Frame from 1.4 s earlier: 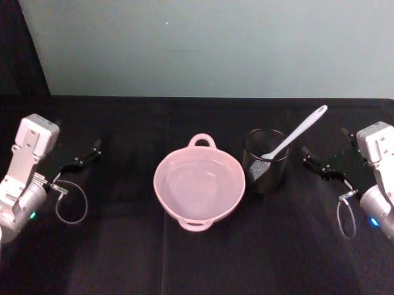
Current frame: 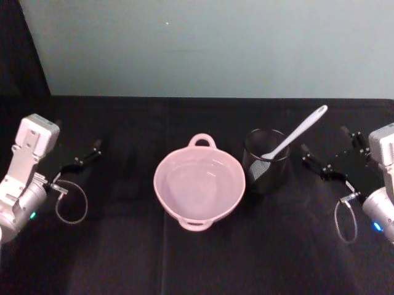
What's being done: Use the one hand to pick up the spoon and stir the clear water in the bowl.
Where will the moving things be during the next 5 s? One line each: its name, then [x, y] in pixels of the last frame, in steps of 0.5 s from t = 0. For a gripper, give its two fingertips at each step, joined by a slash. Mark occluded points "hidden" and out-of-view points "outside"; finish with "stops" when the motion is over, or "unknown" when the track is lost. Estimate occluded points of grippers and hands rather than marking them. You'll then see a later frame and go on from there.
white spatula spoon: [288, 143] [288, 143] [288, 143] [288, 143] [288, 143] [288, 143] [288, 143] [286, 140] [281, 128] [283, 111] [250, 89]
robot's right gripper: [303, 149]/[340, 131] [300, 147]/[338, 136] [293, 127]/[325, 131] [289, 115]/[320, 123] [286, 112]/[318, 121] [290, 113]/[313, 119] [299, 116]/[306, 118] [300, 116]/[304, 117] [285, 98]/[290, 97] [281, 82]/[287, 79] [247, 58]/[253, 54]

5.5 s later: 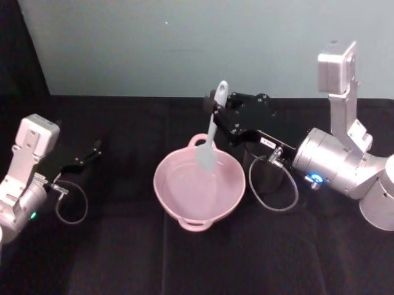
white spatula spoon: [212, 127] [210, 130] [207, 133] [205, 136] [195, 143] [185, 150] [196, 148] [214, 140] [209, 139] [204, 138] [205, 137]
robot's right gripper: [206, 103]/[210, 98] [189, 123]/[193, 118] [174, 128]/[178, 124] [196, 113]/[200, 109] [197, 138]/[200, 133] [173, 142]/[177, 138] [186, 115]/[191, 111] [208, 122]/[212, 118] [193, 146]/[197, 142] [172, 133]/[177, 129] [196, 112]/[201, 109]

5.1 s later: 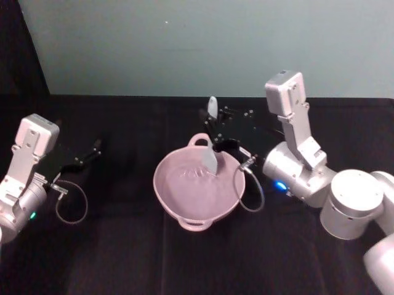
white spatula spoon: [211, 137] [213, 160] [183, 164] [194, 166] [204, 167] [199, 170] [181, 159] [191, 140] [210, 140] [206, 161] [186, 160]
robot's right gripper: [202, 114]/[206, 110] [201, 139]/[206, 135] [174, 137]/[179, 133] [189, 117]/[193, 114] [209, 127]/[213, 124] [188, 148]/[193, 144] [171, 132]/[176, 129] [185, 111]/[190, 108] [207, 112]/[212, 109] [196, 141]/[201, 137] [175, 131]/[180, 127]

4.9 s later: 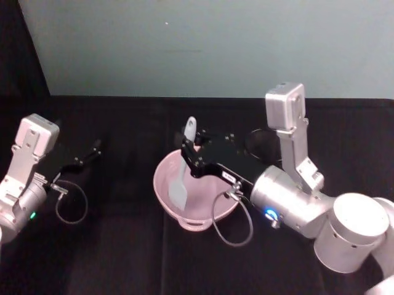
white spatula spoon: [183, 165] [196, 142] [215, 139] [209, 159] [208, 155] [210, 145] [220, 146] [205, 166] [180, 163] [198, 143] [213, 143]
robot's right gripper: [176, 137]/[181, 134] [188, 113]/[193, 110] [210, 110]/[216, 106] [204, 133]/[209, 129] [176, 140]/[181, 137] [189, 115]/[194, 112] [214, 122]/[219, 118] [197, 141]/[202, 137] [172, 137]/[177, 134] [187, 112]/[192, 109] [209, 115]/[214, 112]

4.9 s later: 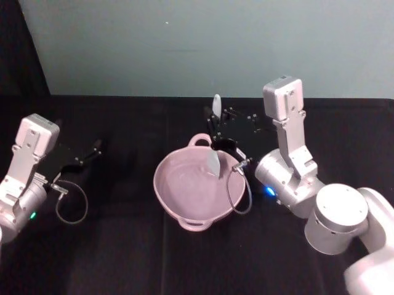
white spatula spoon: [215, 138] [206, 166] [185, 167] [203, 149] [211, 155] [196, 167] [215, 145] [235, 126] [260, 117] [286, 108] [301, 103]
robot's right gripper: [207, 112]/[212, 109] [196, 140]/[200, 137] [173, 139]/[178, 136] [192, 122]/[197, 119] [201, 134]/[206, 130] [188, 144]/[193, 140] [212, 112]/[217, 110] [239, 95]/[244, 94] [263, 82]/[269, 82] [303, 72]/[309, 73] [314, 72]/[319, 73]

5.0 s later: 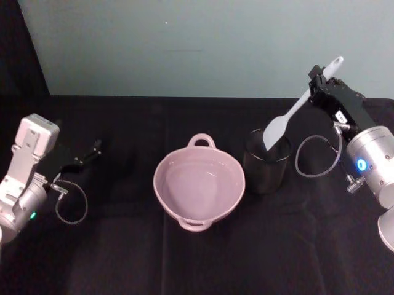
white spatula spoon: [301, 103] [294, 111] [287, 128] [286, 140] [286, 141] [286, 142] [287, 144] stops
robot's right gripper: [314, 72]/[319, 73] [308, 82]/[313, 84] [301, 100]/[306, 102] [299, 112]/[303, 114] [298, 114]/[303, 115] [297, 113]/[303, 115] [289, 109]/[310, 117] [284, 108]/[315, 119] [287, 116]/[323, 123] [312, 130]/[354, 133] [361, 138]/outside

